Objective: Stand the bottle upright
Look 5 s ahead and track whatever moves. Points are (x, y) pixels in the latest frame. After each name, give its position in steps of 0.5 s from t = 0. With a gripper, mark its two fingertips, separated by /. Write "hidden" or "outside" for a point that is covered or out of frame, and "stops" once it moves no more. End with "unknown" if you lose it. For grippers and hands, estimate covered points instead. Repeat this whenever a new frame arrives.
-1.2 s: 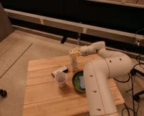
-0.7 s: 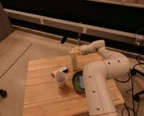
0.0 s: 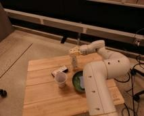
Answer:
clear plastic bottle: (74, 61) (75, 60) (72, 55) (71, 56) (71, 58) (71, 59) stops
robot's right gripper: (69, 54)/(69, 53) (69, 52)/(69, 52) (68, 48)/(68, 48) (68, 49)/(68, 49) (68, 51)/(68, 50) (67, 53)/(67, 52) (67, 53)/(67, 52) (67, 53)/(67, 52) (67, 53)/(67, 52) (67, 54)/(67, 50) (68, 57)/(67, 48)

